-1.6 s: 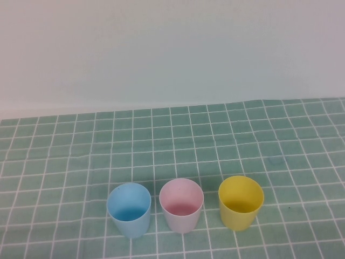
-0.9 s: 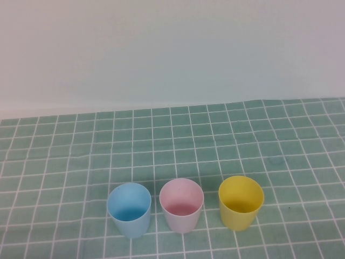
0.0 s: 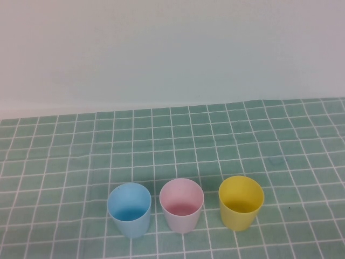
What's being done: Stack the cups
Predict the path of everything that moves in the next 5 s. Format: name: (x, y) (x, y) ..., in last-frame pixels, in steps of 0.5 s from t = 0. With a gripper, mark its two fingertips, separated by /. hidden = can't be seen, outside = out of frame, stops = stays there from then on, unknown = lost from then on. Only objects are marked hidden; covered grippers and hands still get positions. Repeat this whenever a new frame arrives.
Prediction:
blue cup: (129, 210) (129, 210) (129, 210) (129, 210) (129, 210) (129, 210) (129, 210) (128, 206) (123, 198) (127, 189) (163, 181)
robot's left gripper: outside outside outside outside outside (12, 172)/(12, 172) (71, 159)/(91, 158) (103, 181)/(124, 187) (108, 214)/(122, 218) (103, 166)/(104, 166) (155, 159)/(156, 159)

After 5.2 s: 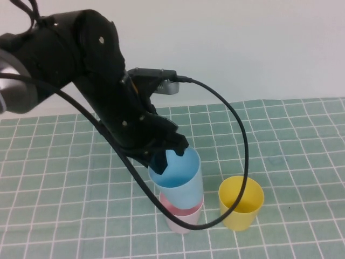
blue cup: (177, 178) (175, 174) (178, 183) (180, 195) (182, 200) stops
yellow cup: (240, 203) (240, 203) (240, 203) (240, 203) (240, 203) (240, 203) (240, 203) (240, 203) (240, 203) (240, 203) (244, 182)
robot's left gripper: (158, 174)/(159, 174) (157, 168)/(158, 168) (160, 177)/(161, 178) (160, 179)/(166, 183) (139, 129)/(141, 130) (41, 94)/(42, 94) (4, 170)/(4, 170) outside stops
robot's right gripper: outside outside outside outside outside outside (331, 178)/outside (265, 160)/(277, 147) (256, 182)/(268, 171) (246, 187)/(259, 177) (248, 197)/(251, 194)

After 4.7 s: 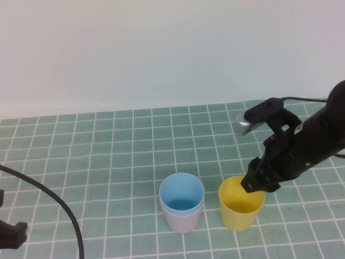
yellow cup: (240, 203) (246, 169) (228, 138) (181, 177) (181, 190) (181, 195) stops
robot's right gripper: (245, 190)/(257, 181) (251, 189)/(252, 188) (227, 106)/(228, 105) (188, 160)/(189, 159) (188, 166)/(190, 163) (194, 127)/(200, 121) (266, 69)/(267, 69) (286, 101)/(286, 101) (339, 130)/(339, 129) outside outside

